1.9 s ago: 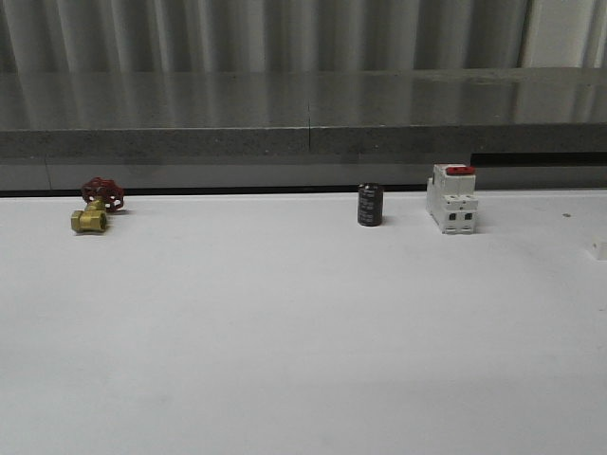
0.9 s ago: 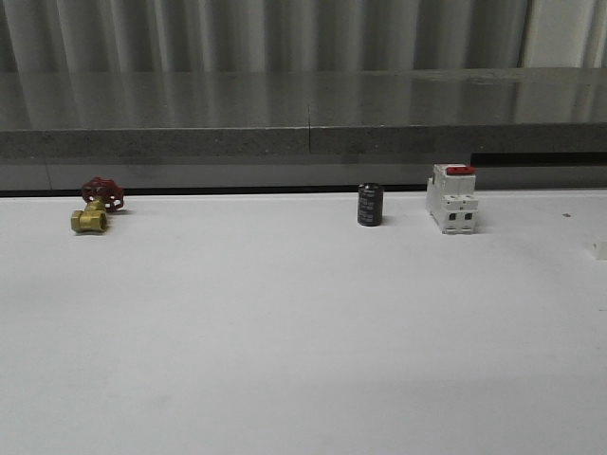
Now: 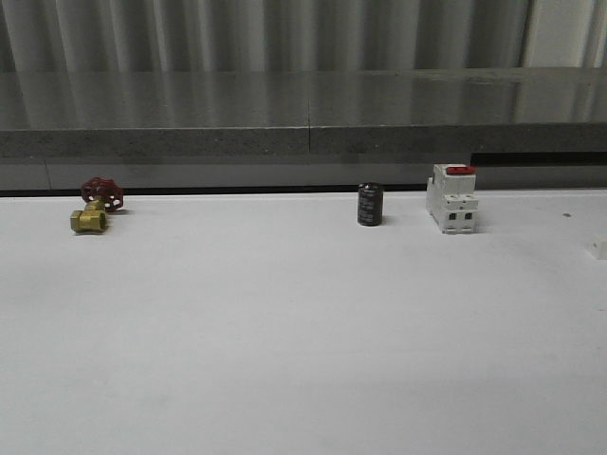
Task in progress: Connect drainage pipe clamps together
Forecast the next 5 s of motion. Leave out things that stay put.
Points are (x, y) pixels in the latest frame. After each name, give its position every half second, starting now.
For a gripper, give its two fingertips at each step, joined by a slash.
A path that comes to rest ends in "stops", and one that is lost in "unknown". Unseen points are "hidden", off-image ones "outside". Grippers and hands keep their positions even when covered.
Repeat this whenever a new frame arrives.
white half-ring pipe clamp: hidden hidden hidden hidden hidden hidden (93, 209) (150, 237) (206, 272) (200, 288) (200, 289)
robot's left gripper: outside outside outside outside outside outside outside (158, 270)/(175, 270) (173, 286)/(190, 286) (165, 300)/(182, 301) (146, 301)/(203, 304)

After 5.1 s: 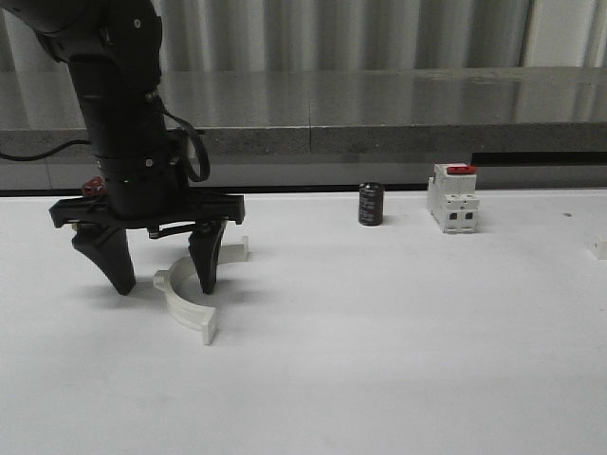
robot's left gripper: (141, 300)/(206, 303) (77, 152)/(147, 156) outside outside outside stops

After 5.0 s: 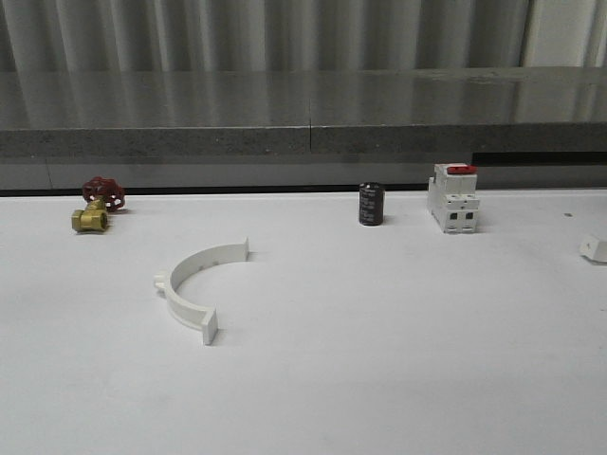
white half-ring pipe clamp: (596, 248) (570, 238) (460, 244) (346, 255) (308, 276) (279, 288) (265, 287) stops
robot's right gripper: outside outside (484, 251)/(511, 252) (349, 263)/(372, 264) (306, 287)/(329, 287) (299, 289)/(321, 291) (286, 288)/(307, 290) (265, 281)/(313, 288) (280, 221)/(333, 219) (484, 118)/(549, 109) outside

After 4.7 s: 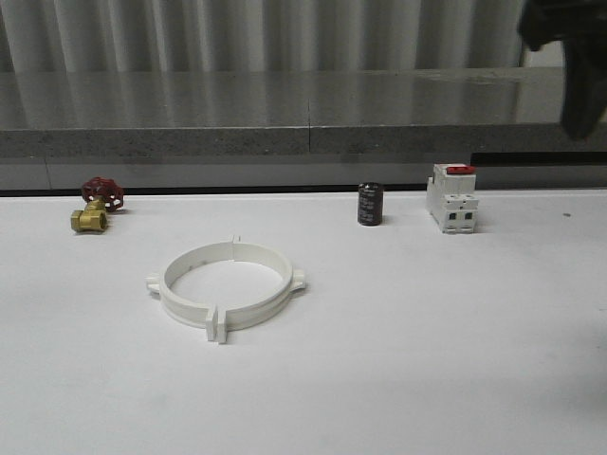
robot's right gripper: (598, 138)/outside outside outside outside outside outside outside stops

